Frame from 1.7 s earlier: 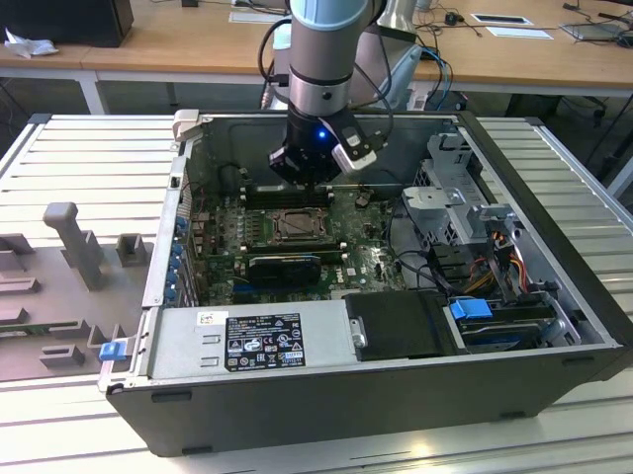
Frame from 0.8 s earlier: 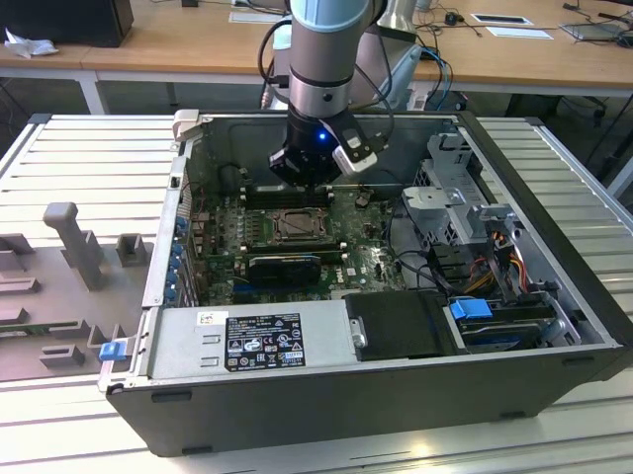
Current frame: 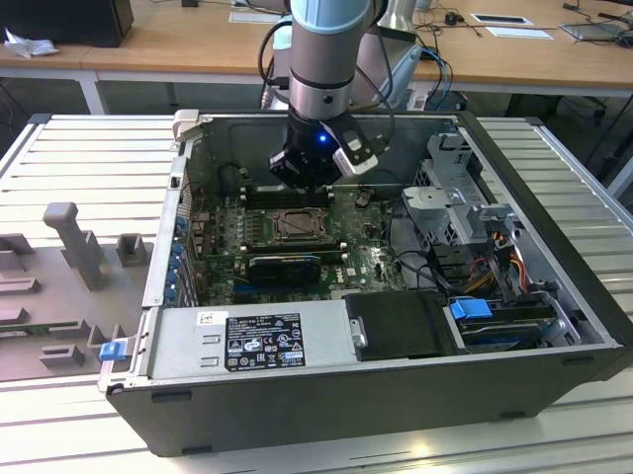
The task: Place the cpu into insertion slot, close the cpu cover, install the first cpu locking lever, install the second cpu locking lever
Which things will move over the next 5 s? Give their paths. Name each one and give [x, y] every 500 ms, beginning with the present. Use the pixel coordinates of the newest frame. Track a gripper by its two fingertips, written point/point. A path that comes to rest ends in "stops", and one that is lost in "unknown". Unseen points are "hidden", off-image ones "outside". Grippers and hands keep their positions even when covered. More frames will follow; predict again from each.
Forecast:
gripper: [308, 204]/[308, 204] [308, 203]/[308, 203] [309, 198]/[308, 198] [309, 198]/[309, 198] [310, 204]/[309, 204] [310, 204]/[310, 204] [310, 203]/[310, 203] [310, 210]/[310, 210] [312, 220]/[311, 220] [311, 227]/[311, 227] [310, 230]/[310, 230]

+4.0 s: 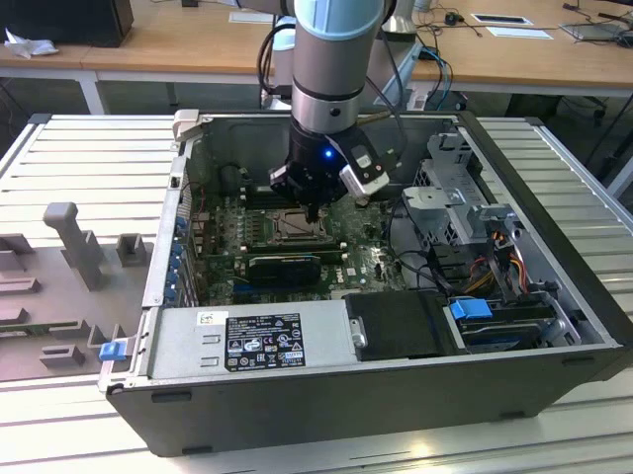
gripper: [312, 220]/[311, 220] [311, 227]/[311, 227] [310, 230]/[310, 230] [304, 230]/[303, 230] [292, 231]/[292, 231] [287, 233]/[286, 233] [280, 236]/[280, 236] [278, 240]/[278, 240] [275, 237]/[274, 237] stops

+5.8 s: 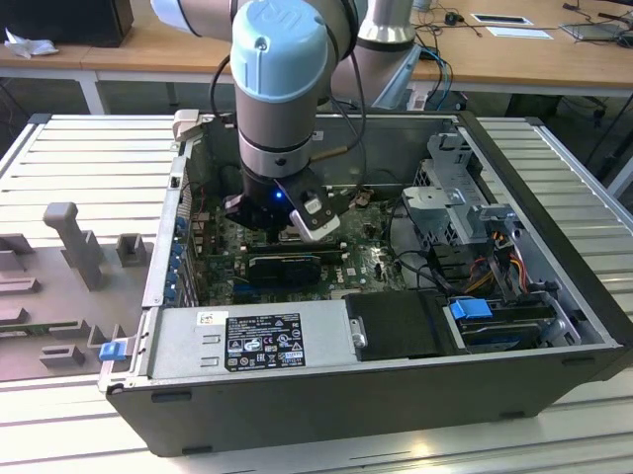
gripper: [273, 239]/[273, 239] [273, 238]/[272, 238] [273, 239]/[272, 239] [273, 238]/[272, 238] [272, 232]/[272, 232] [272, 218]/[272, 218] [283, 215]/[283, 215] [295, 216]/[295, 216] [295, 225]/[295, 225] stops

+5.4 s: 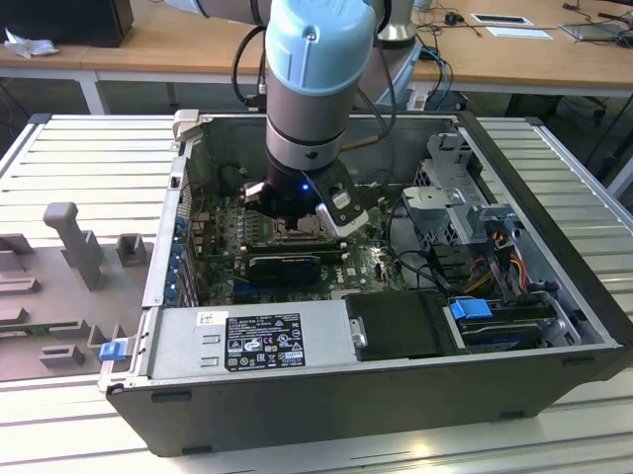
gripper: [291, 226]/[291, 226] [283, 226]/[282, 226] [280, 226]/[279, 226] [280, 227]/[279, 227] [287, 229]/[287, 229] [284, 231]/[283, 231] [280, 233]/[279, 233] [280, 237]/[280, 237] [275, 237]/[274, 237] stops

